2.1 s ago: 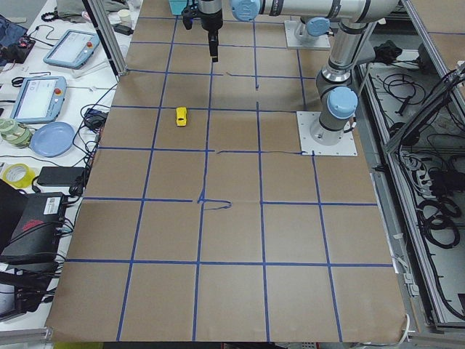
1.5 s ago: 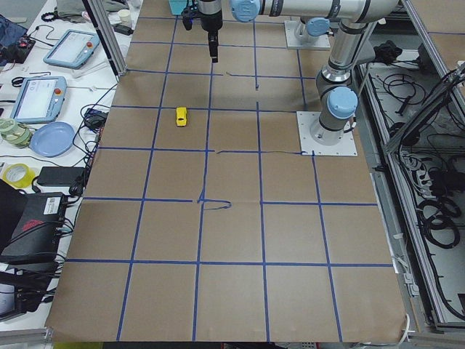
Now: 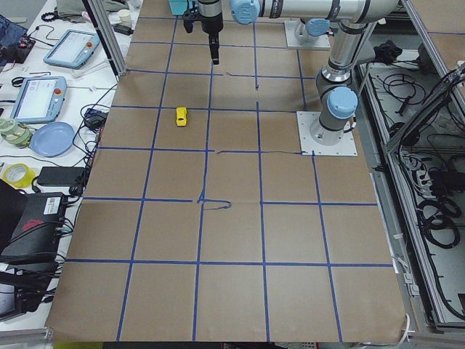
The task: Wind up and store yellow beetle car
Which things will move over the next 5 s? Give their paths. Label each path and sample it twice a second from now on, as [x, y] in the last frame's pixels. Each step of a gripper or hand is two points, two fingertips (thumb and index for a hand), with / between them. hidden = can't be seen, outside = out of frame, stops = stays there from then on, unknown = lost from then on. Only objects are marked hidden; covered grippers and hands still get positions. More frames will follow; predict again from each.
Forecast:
human hand: outside outside [23, 21]/[28, 19] outside outside outside outside outside [32, 29]/[30, 33] [53, 16]/[58, 19] [56, 19]/[61, 21]
robot's left gripper: [217, 64]/[216, 49] [217, 64]/[216, 49] [217, 64]/[216, 49] [212, 69]/[212, 54] [204, 78]/[199, 64] [205, 86]/[190, 76] [199, 97]/[181, 92] [189, 106]/[171, 102] [190, 111]/[172, 109] [192, 115]/[174, 114] [188, 116]/[177, 115]

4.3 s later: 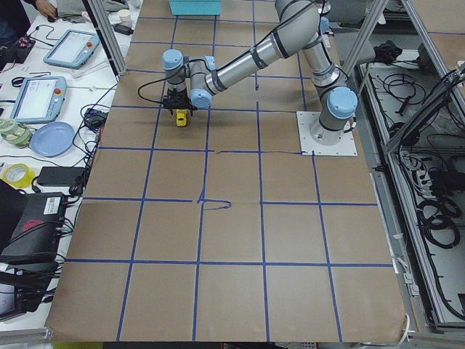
yellow toy beetle car: [182, 116] [180, 113] [179, 111] [178, 105] [180, 105] [182, 108] [181, 114] [180, 123] [179, 130] [182, 123] [185, 116]
human hand: [52, 15]/[57, 18] [55, 18]/[60, 21] [58, 20]/[64, 23] [61, 23]/[67, 25] stops
robot's left gripper: [192, 114]/[174, 113] [190, 115]/[175, 115] [184, 113]/[175, 113] [184, 102]/[175, 101] [187, 103]/[179, 102] [188, 107]/[179, 106] [187, 114]/[178, 112] [185, 123]/[177, 122] [184, 131]/[176, 130] [184, 144]/[175, 143] [184, 150]/[172, 148]

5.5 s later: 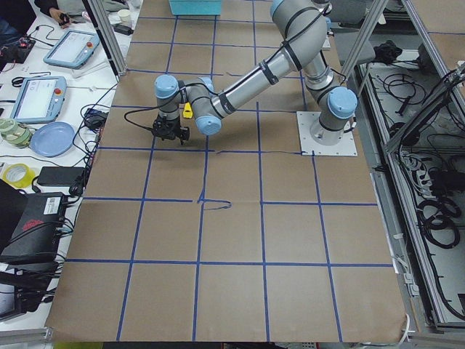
yellow toy beetle car: [187, 110] [204, 56] [215, 19] [216, 20] [216, 20] hidden hidden hidden hidden hidden hidden
robot's left gripper: [182, 143]/[165, 139] [177, 127]/[160, 118] [184, 106]/[171, 93] [199, 81]/[191, 67] [207, 75]/[204, 61] [212, 70]/[212, 55] [213, 66]/[214, 52] [213, 65]/[214, 51] stops
robot's right gripper: outside outside outside outside outside outside outside [223, 10]/[209, 8] [223, 15]/[209, 14] [222, 19]/[209, 18] [222, 20]/[212, 19]

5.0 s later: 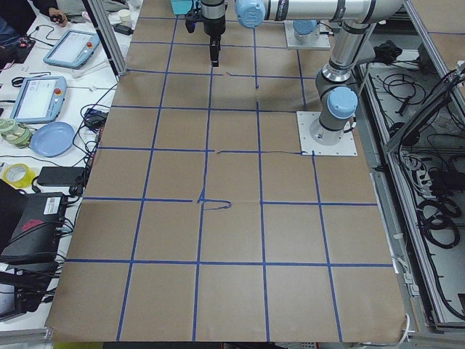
robot's right gripper: [221, 20]/[212, 19] [217, 15]/[210, 14] outside outside outside outside outside outside outside outside outside

